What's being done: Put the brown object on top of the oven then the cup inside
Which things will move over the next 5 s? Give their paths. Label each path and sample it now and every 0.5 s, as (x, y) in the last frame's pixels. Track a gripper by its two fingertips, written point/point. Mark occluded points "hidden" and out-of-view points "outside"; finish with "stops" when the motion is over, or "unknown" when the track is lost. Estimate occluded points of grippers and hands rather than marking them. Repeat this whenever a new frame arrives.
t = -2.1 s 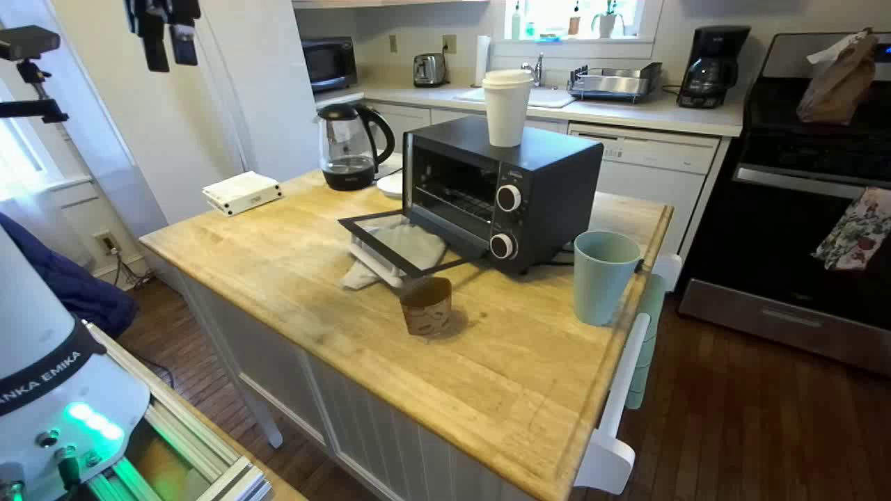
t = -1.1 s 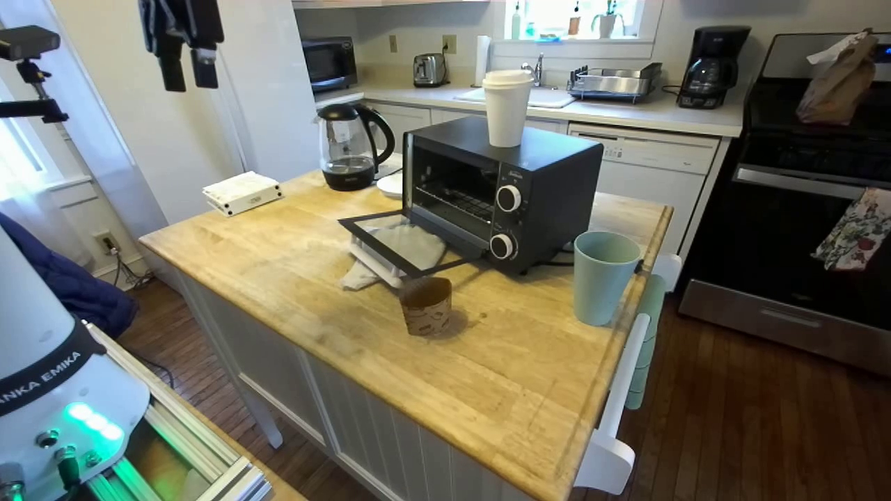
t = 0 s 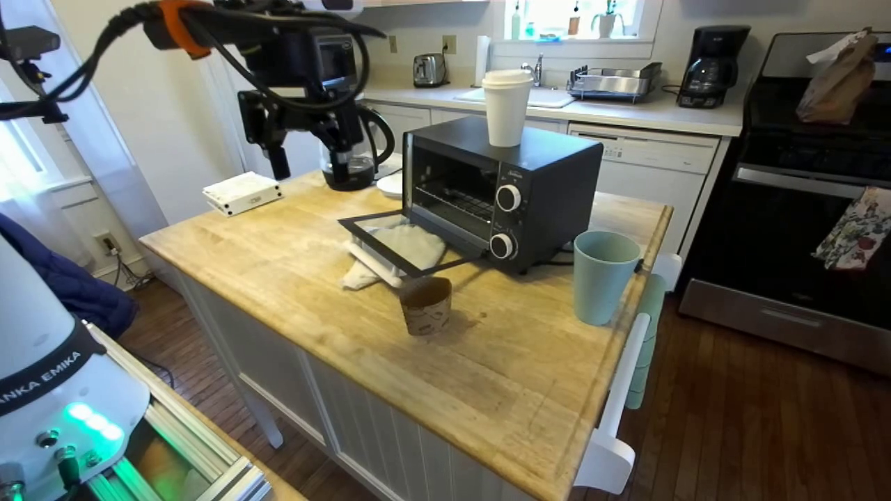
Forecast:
brown cardboard cup sleeve: (426, 306) (426, 306) (426, 306) (426, 306) (430, 301) (432, 301) (432, 302) (424, 299) (436, 281) (411, 180) (407, 153)
gripper: (338, 182)/(284, 177) (394, 233)/(339, 230) (399, 236)/(344, 235) (416, 296)/(366, 294) (423, 304)/(379, 306) (422, 292)/(371, 298) (413, 303)/(379, 306) (403, 310)/(398, 311) (414, 286)/(413, 286) (393, 180)/(392, 180) (380, 162)/(379, 163)

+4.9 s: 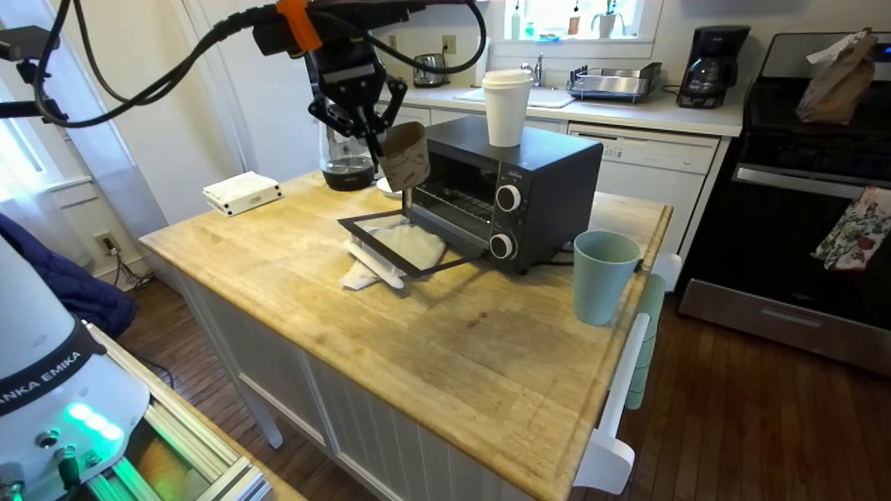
brown cardboard cup sleeve: (404, 156) (426, 134) (447, 97) (449, 91) (452, 107) (451, 118) stops
gripper: (380, 161)/(379, 161) (406, 139)/(405, 139) (430, 99)/(430, 99) (433, 92)/(432, 92) (438, 106)/(438, 106) (445, 102)/(429, 106) (468, 16)/(426, 37) (558, 22)/(491, 54) (592, 189)/(515, 200) (578, 213)/(503, 220) (600, 239)/(525, 243)

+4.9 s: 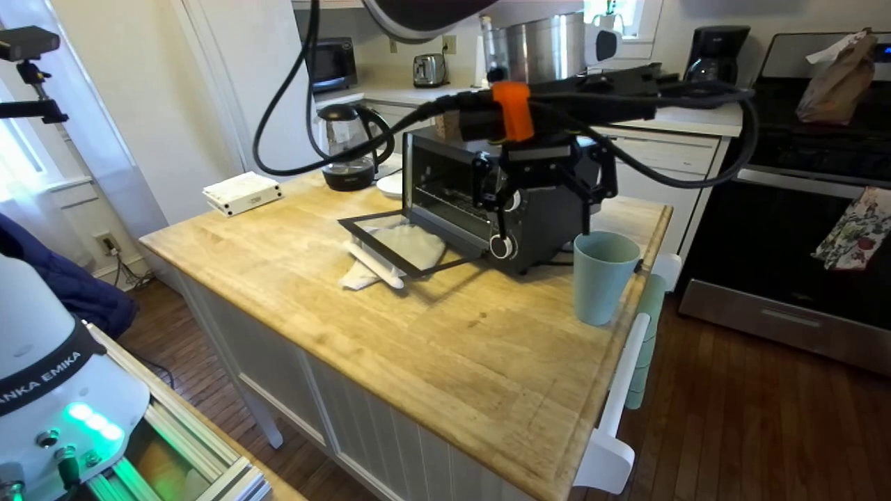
light teal cup: (604, 277) (604, 277) (604, 277) (604, 277) (608, 272) (607, 241) (544, 164) (482, 88) (437, 33) (443, 35) (449, 37)
gripper: (580, 231)/(506, 235) (631, 258)/(558, 262) (627, 244)/(561, 250) (602, 259)/(558, 261) (586, 266)/(575, 266) (597, 222)/(594, 222) (557, 94)/(554, 95) (425, 1)/(422, 2) (410, 5)/(408, 6) (425, 30)/(423, 31) (448, 26)/(447, 27)

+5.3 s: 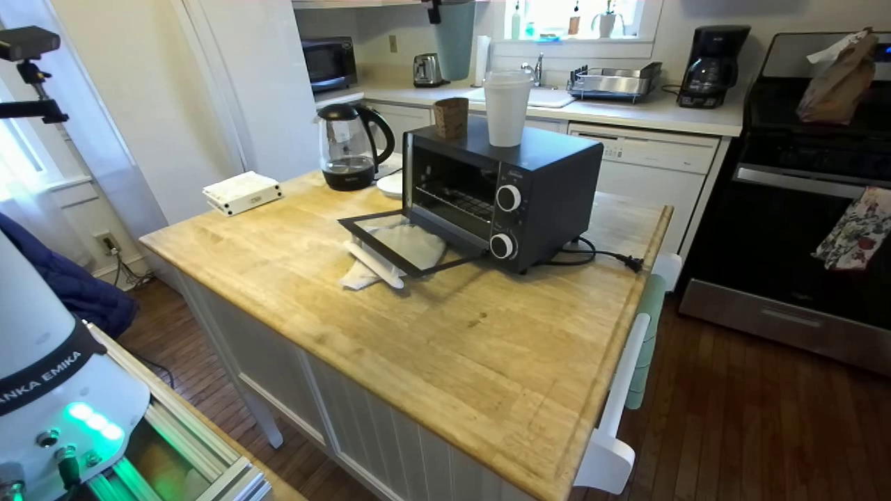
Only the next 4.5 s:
brown cardboard cup sleeve: (451, 118) (455, 116) (458, 114) (464, 112) (471, 111) (477, 114) stops
light teal cup: (452, 38) (452, 50) (451, 63) (454, 70) (463, 67) (468, 62) (471, 60) (471, 51) (477, 68) (483, 85)
gripper: (437, 23)/(436, 23) (429, 38)/(428, 39) (430, 46)/(428, 46) (437, 58)/(436, 59) (448, 49)/(447, 49) (454, 46)/(453, 47) (455, 46)/(454, 46) (454, 37)/(453, 38) (463, 51)/(461, 52) (468, 55)/(456, 62)

